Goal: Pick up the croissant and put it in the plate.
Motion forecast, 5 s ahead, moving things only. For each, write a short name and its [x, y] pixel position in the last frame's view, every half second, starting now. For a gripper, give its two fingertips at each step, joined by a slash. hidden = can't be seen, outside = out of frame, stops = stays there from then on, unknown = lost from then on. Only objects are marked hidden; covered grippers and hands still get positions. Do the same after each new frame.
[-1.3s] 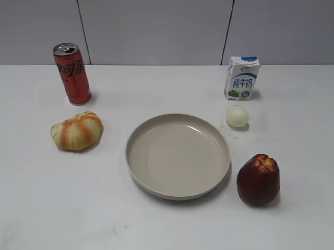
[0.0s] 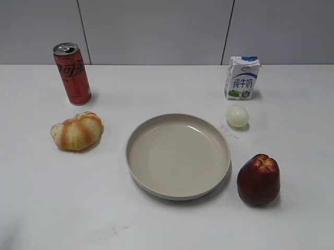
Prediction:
golden striped croissant: [77, 131] [77, 131] [77, 131] [77, 132] [77, 132] [106, 136] [148, 141] [179, 145] [180, 150] [182, 154] [183, 156]
robot's left gripper: outside outside [62, 102]/[80, 119] [76, 126]/[91, 143] [80, 135]/[88, 145] [76, 115]/[81, 122] [157, 118]/[159, 129] [182, 151]/[183, 161] [177, 135]/[181, 169] [84, 96]/[102, 119] outside

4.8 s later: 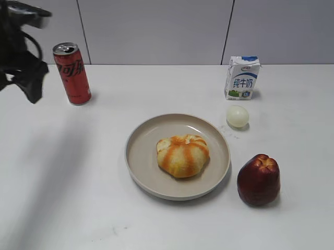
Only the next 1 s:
robot's left gripper: [6, 87]/[35, 100] outside outside

